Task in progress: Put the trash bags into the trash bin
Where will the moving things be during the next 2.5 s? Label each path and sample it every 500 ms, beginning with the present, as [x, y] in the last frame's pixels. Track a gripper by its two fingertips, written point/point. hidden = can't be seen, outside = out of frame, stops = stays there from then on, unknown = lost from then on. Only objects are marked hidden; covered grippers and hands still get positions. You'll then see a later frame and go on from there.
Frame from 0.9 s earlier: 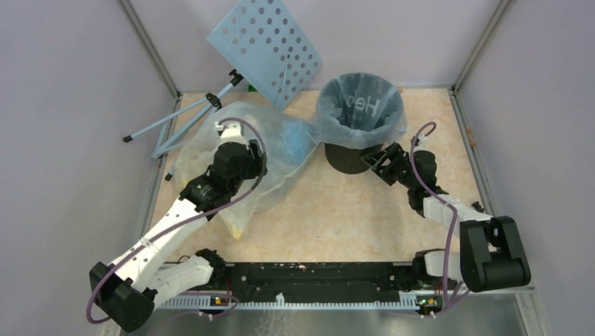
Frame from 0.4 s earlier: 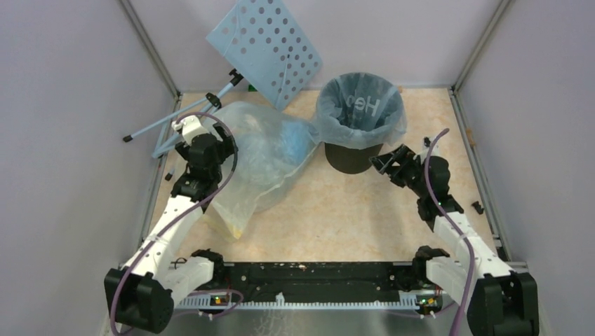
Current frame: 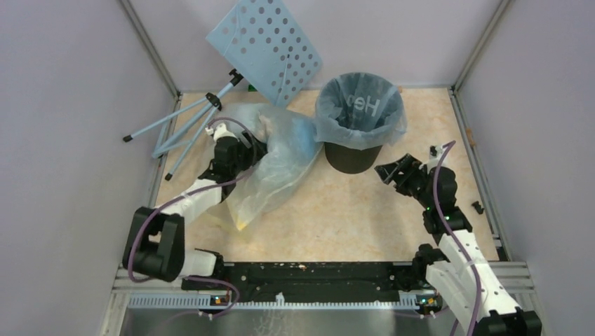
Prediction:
translucent plastic trash bag: [266, 160] [287, 163] [286, 159] stops
black trash bin with blue liner: [359, 121] [375, 118] stops
robot's left gripper: [249, 157]/[266, 146] [283, 156]/[303, 150] [233, 165]/[258, 157] [218, 170]/[244, 164] [207, 170]/[232, 164] [217, 165]/[241, 166]
robot's right gripper: [377, 167]/[392, 175] [396, 165]/[414, 176] [414, 165]/[434, 175] [399, 168]/[423, 171] [401, 163]/[426, 167] [401, 162]/[427, 165]

